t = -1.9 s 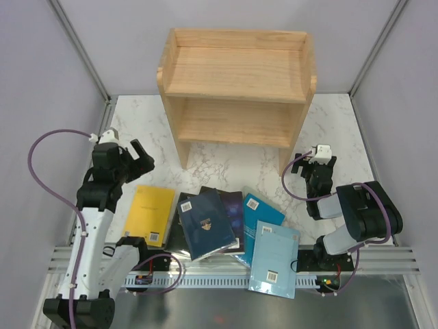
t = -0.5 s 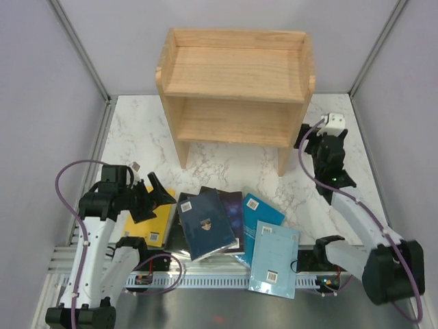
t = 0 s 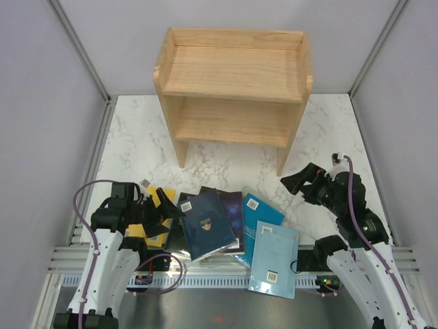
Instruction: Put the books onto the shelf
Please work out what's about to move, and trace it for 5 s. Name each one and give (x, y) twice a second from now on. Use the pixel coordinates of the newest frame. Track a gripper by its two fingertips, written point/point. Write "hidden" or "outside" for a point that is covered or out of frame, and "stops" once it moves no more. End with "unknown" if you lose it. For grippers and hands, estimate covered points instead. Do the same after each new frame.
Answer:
navy book with gold crest: (207, 225) (207, 225) (207, 225) (213, 220) (207, 220) (206, 219) (203, 217) (206, 197) (213, 178) (206, 169) (204, 150)
robot's left gripper: (169, 229)/(184, 215) (174, 231)/(187, 216) (188, 232)/(201, 221) (194, 224)/(204, 216) (190, 225)/(204, 213) (190, 224)/(202, 212) (189, 224)/(200, 212) (185, 194)/(196, 183) (187, 177)/(197, 169) (192, 173)/(199, 167) (193, 146)/(193, 144)
robot's right gripper: (282, 179)/(298, 187) (268, 182)/(282, 190) (232, 204)/(248, 207) (226, 205)/(242, 209) (211, 211)/(226, 213) (210, 217)/(218, 218) (207, 218)/(212, 219) (213, 196)/(215, 198) (220, 177)/(223, 179) (213, 167)/(214, 169) (210, 149)/(211, 157)

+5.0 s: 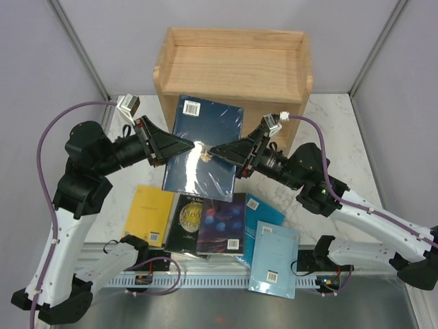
navy book with gold crest: (204, 148) (202, 125) (193, 107) (197, 87) (194, 76) (191, 69) (192, 75) (195, 84) (194, 82) (191, 68) (192, 66)
robot's left gripper: (193, 144)/(194, 142) (190, 120)/(191, 117) (184, 109)/(184, 105) (162, 122)/(172, 113) (148, 143)/(162, 135) (146, 148)/(162, 141) (147, 149)/(163, 143) (150, 154)/(165, 147) (149, 156)/(164, 149) (149, 157)/(164, 150) (151, 163)/(165, 156)
robot's right gripper: (211, 148)/(211, 157) (224, 153)/(222, 159) (207, 141)/(207, 143) (220, 100)/(221, 103) (211, 96)/(212, 100) (201, 81)/(203, 85) (198, 75)/(204, 96) (200, 104)/(208, 123) (204, 112)/(205, 116) (202, 92)/(204, 97) (204, 70)/(210, 92)

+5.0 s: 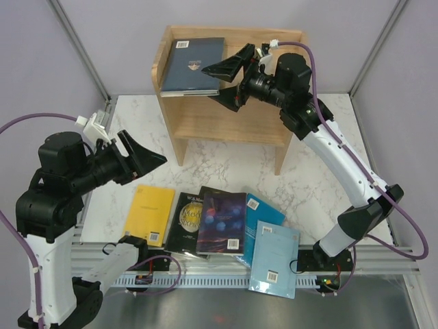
navy book with gold crest: (192, 66) (204, 81) (205, 81) (196, 74) (191, 68) stops
dark purple book with orbs: (222, 223) (222, 223) (222, 223) (222, 223) (222, 223) (222, 223) (222, 223) (222, 223) (222, 223) (217, 221) (211, 218)
light blue book: (274, 259) (274, 259) (274, 259) (274, 259) (274, 259) (274, 259) (274, 259) (274, 259) (274, 259) (263, 255) (259, 253)
robot's left gripper: (151, 164)/(166, 157) (154, 175)/(168, 167) (156, 177)/(170, 169) (156, 178)/(170, 171) (156, 178)/(170, 171) (156, 180)/(170, 173) (160, 191)/(175, 183) (175, 211)/(190, 203) (189, 228)/(203, 220) (194, 229)/(206, 221) (194, 229)/(205, 221)
robot's right gripper: (205, 70)/(210, 93) (217, 90)/(222, 109) (220, 109)/(223, 116) (218, 104)/(220, 109) (200, 94)/(203, 99) (198, 86)/(208, 106) (203, 131)/(221, 144) (229, 228)/(254, 227) (248, 227)/(265, 235) (227, 229)/(236, 233) (227, 228)/(231, 230)

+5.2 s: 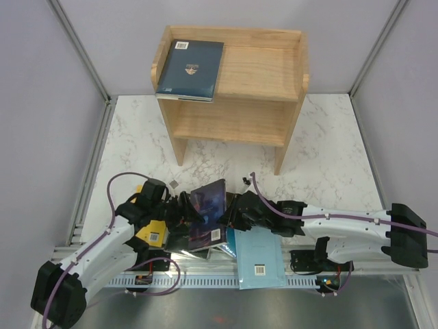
dark purple book with orbs: (208, 216) (205, 205) (207, 188) (216, 163) (218, 125) (211, 71) (201, 50) (191, 57) (189, 61) stops
robot's left gripper: (193, 230)/(204, 221) (190, 229)/(203, 220) (185, 197)/(199, 191) (172, 194)/(191, 188) (170, 197)/(190, 191) (176, 200)/(194, 194) (174, 203)/(191, 198) (173, 206)/(190, 200) (172, 206)/(190, 200) (174, 204)/(192, 198) (172, 201)/(191, 195)
robot's right gripper: (218, 222)/(222, 223) (214, 220)/(218, 221) (216, 189)/(220, 190) (234, 157)/(239, 158) (242, 111)/(245, 114) (229, 47)/(232, 51) (213, 52)/(216, 56) (208, 56)/(210, 60) (208, 49)/(224, 72) (211, 68)/(231, 87) (220, 131)/(247, 135)

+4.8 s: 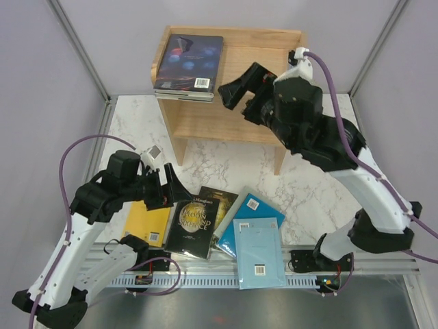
light blue book: (259, 253) (259, 253) (259, 253) (259, 253) (259, 253) (254, 252) (246, 252) (246, 252) (249, 251) (241, 241) (233, 222)
robot's left gripper: (174, 203)/(192, 197) (156, 197)/(178, 189) (184, 219)/(202, 213) (214, 226)/(231, 226) (219, 242)/(236, 243) (221, 257)/(238, 260) (222, 258)/(239, 260) (215, 265)/(232, 265) (230, 268)/(237, 267) (232, 261)/(232, 261) (216, 235)/(217, 235)
robot's right gripper: (222, 87)/(247, 100) (218, 215)/(245, 209) (270, 216)/(290, 223) (261, 221)/(283, 227) (268, 235)/(287, 244) (264, 245)/(280, 255) (270, 251)/(270, 251) (269, 252)/(270, 252) (267, 252)/(267, 252) (263, 248)/(270, 253) (256, 220)/(268, 229)

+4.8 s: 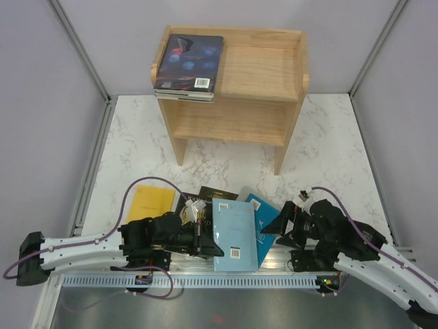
light blue book: (235, 234) (231, 208) (227, 191) (221, 186) (216, 178) (213, 161) (207, 135) (189, 75) (202, 53) (196, 55) (190, 58)
robot's left gripper: (223, 252)/(223, 252) (220, 216)/(220, 215) (218, 211)/(218, 211) (214, 209)/(214, 209) (216, 214)/(223, 208) (193, 212)/(203, 208) (168, 212)/(182, 206) (166, 214)/(180, 208) (162, 215)/(176, 209) (157, 215)/(171, 209) (155, 213)/(169, 208)
robot's right gripper: (262, 232)/(275, 242) (250, 215)/(261, 224) (244, 210)/(249, 214) (247, 205)/(247, 205) (240, 198)/(240, 198) (258, 199)/(258, 199) (243, 158)/(243, 158) (210, 98)/(210, 98) (215, 73)/(215, 73) (203, 69)/(205, 73) (208, 53)/(218, 78)

